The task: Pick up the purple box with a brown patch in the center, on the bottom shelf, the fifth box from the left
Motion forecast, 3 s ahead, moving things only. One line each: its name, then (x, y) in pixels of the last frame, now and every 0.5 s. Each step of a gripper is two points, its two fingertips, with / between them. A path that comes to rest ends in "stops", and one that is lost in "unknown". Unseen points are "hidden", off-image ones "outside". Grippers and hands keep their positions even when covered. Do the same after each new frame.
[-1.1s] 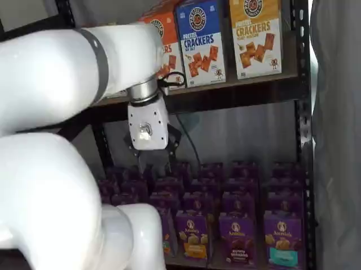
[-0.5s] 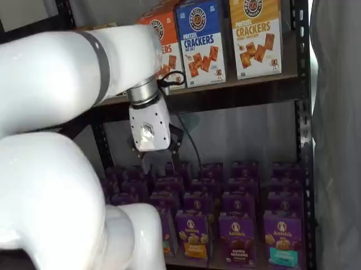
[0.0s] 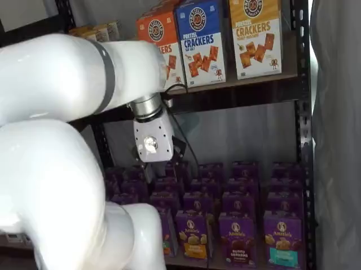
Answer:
gripper: (152, 178)/(179, 176) (158, 190)/(184, 190) (168, 201)/(193, 201) (173, 209)/(197, 209) (180, 219)/(203, 219) (189, 227)/(212, 228) (197, 229)/(220, 230)

